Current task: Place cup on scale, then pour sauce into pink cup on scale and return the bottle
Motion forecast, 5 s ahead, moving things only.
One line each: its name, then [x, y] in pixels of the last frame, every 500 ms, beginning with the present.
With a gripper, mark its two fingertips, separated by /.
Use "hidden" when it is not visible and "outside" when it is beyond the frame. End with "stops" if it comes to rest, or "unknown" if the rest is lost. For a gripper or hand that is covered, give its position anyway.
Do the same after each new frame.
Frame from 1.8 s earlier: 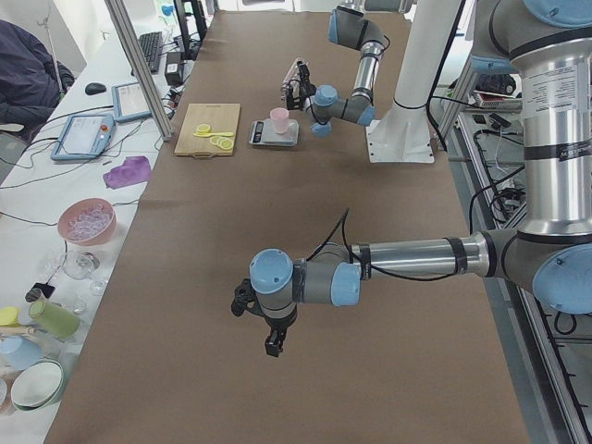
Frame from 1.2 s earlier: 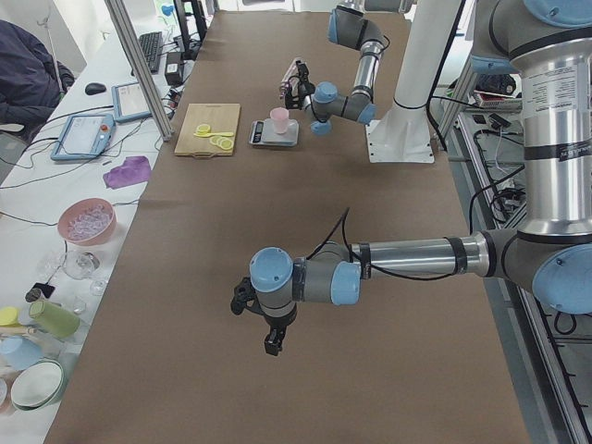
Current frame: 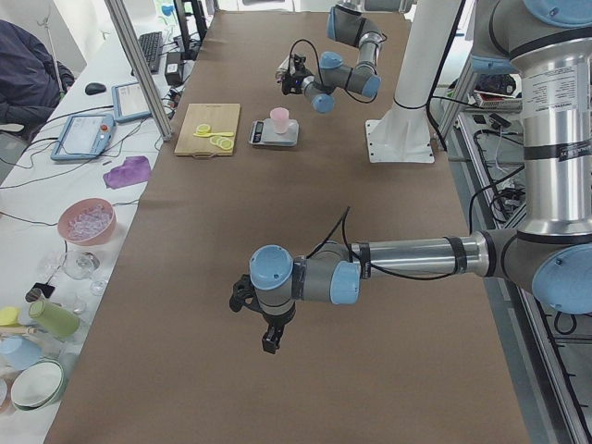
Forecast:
clear glass sauce bottle: [283, 68] [280, 56] [278, 43] [275, 31] [270, 27] [268, 27] [267, 28] [265, 30] [267, 33] [270, 36] [272, 38]
right gripper: [282, 66]/[288, 70] [279, 55]/[284, 59] [277, 45]/[280, 48] [274, 34]/[277, 37] [270, 38]/[272, 41] [269, 40]/[270, 43] [268, 42]/[269, 45] [267, 44]/[268, 47] [269, 47]/[270, 50] [271, 49]/[272, 52] [273, 51]/[274, 54]

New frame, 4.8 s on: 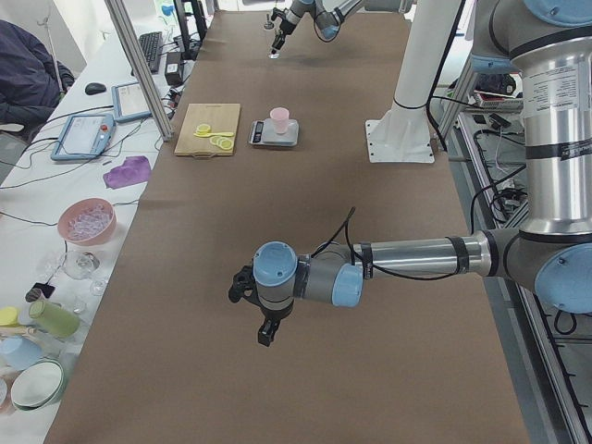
right gripper: [273, 51]/[274, 54] [273, 52]/[274, 55] [273, 53]/[274, 56] [273, 53]/[274, 56] [273, 54]/[274, 56] [273, 54]/[274, 56] [273, 54]/[274, 56] [273, 53]/[274, 56] [277, 51]/[278, 55] [280, 50]/[282, 53] [284, 48]/[286, 52]

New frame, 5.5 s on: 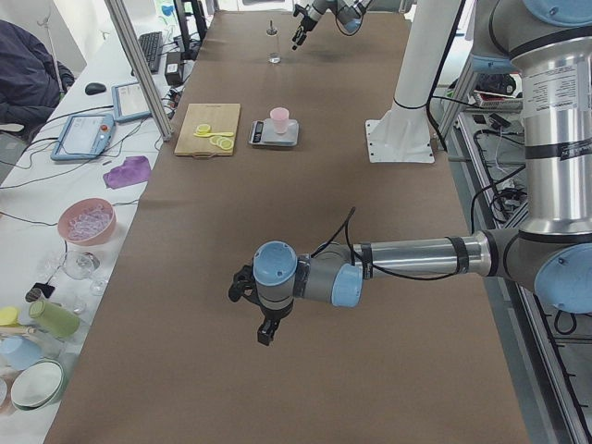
left gripper: [259, 342]/[267, 345] [259, 342]/[267, 345] [259, 342]/[267, 345] [260, 342]/[268, 345] [260, 342]/[268, 345] [260, 343]/[268, 345] [261, 343]/[268, 346] [260, 343]/[268, 346] [261, 336]/[269, 339] [262, 321]/[270, 324] [263, 322]/[271, 325]
right gripper: [293, 44]/[294, 50] [293, 42]/[295, 47] [294, 36]/[296, 41] [296, 25]/[297, 30] [297, 16]/[299, 21] outside outside outside outside outside outside

